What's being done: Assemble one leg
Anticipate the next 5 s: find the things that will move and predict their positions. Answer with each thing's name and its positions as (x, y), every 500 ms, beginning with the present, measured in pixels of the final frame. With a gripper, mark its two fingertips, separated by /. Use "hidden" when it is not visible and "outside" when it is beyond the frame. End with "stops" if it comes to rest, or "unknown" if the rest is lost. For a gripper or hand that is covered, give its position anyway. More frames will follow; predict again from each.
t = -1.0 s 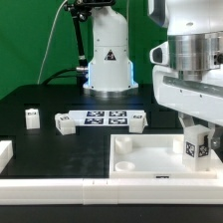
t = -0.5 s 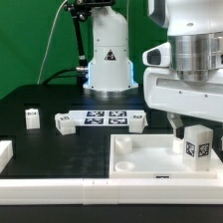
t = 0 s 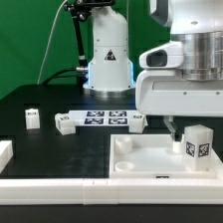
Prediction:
gripper: (182, 141)/outside (181, 144)/(221, 140) (189, 144)/(212, 141) (190, 143)/(209, 142) (188, 142)/(205, 144) (192, 140)/(204, 146) (185, 138)/(218, 147) (180, 144)/outside (181, 146)/(221, 143) (191, 146)/(209, 144) (190, 145)/(209, 145)

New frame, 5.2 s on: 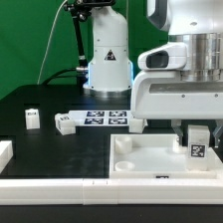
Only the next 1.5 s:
white table leg with markers: (198, 148) (191, 148) (183, 148) (179, 147)
white square tabletop: (165, 157) (158, 156) (151, 156) (147, 155)
gripper: (188, 145)/(208, 146) (176, 143)/(194, 146) (164, 140)/(194, 149) (161, 140)/(197, 150)

